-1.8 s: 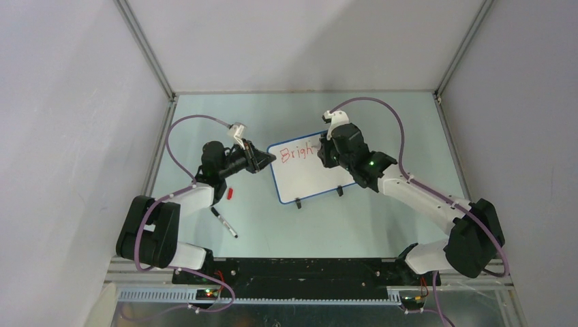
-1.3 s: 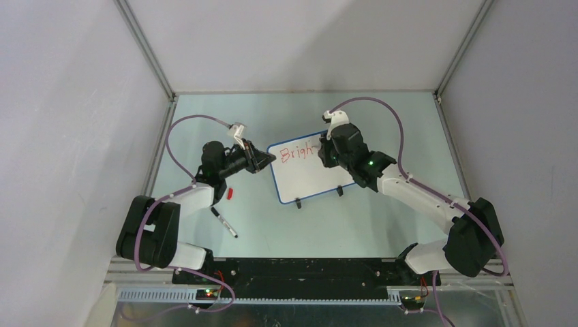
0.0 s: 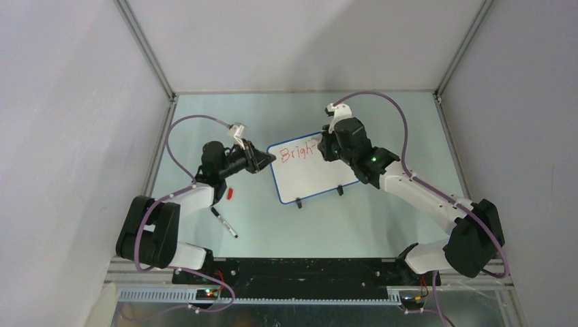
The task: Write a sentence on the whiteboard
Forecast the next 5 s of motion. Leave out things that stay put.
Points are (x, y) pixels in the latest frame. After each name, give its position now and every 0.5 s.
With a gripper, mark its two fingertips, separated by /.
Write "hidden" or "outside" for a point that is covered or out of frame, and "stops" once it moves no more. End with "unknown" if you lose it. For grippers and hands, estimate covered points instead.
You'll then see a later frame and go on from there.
red marker: (324, 141) (323, 142) (323, 142) (324, 145) (325, 150) (326, 152) (330, 154) (332, 161) (327, 167) stops
robot's right gripper: (321, 145)/(322, 145) (320, 146)/(322, 146) (320, 147)/(322, 146) (322, 150)/(323, 149) (323, 156)/(325, 156) (325, 157)/(326, 157) (327, 153)/(328, 152) (328, 162)/(329, 162) (321, 164)/(323, 163) stops

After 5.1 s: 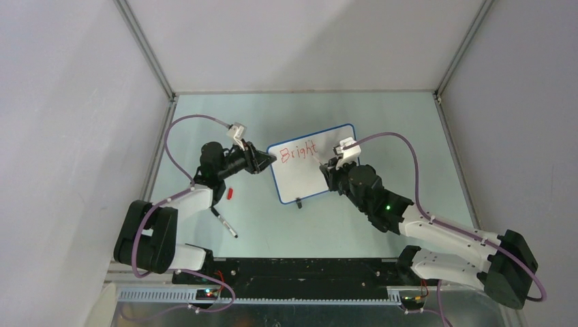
red marker: (326, 168) (324, 168) (328, 166) (335, 162) (348, 155) (351, 152) (343, 158) (323, 166) (316, 167) (311, 165) (308, 166)
robot's right gripper: (322, 166)/(323, 165) (321, 164)/(323, 164) (325, 162)/(326, 162) (325, 165)/(327, 164) (344, 154)/(346, 153) (347, 151)/(349, 151) (340, 155)/(341, 155) (320, 169)/(321, 168) (315, 171)/(316, 171) stops

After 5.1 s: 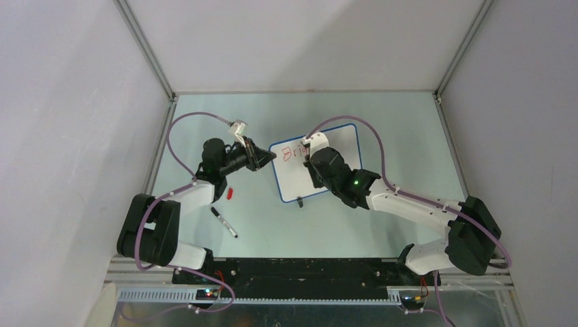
red marker: (308, 166) (300, 167) (294, 170) (292, 171) (292, 171) (291, 170) (290, 168) stops
robot's right gripper: (312, 171)/(313, 170) (303, 171)/(305, 170) (299, 175)/(300, 174) (295, 175)/(297, 174) (299, 174)/(300, 173) (299, 174)/(300, 174) (296, 173)/(298, 172) (294, 171)/(295, 170) (293, 171)/(294, 170) (295, 174)/(296, 173) (295, 176)/(296, 175)

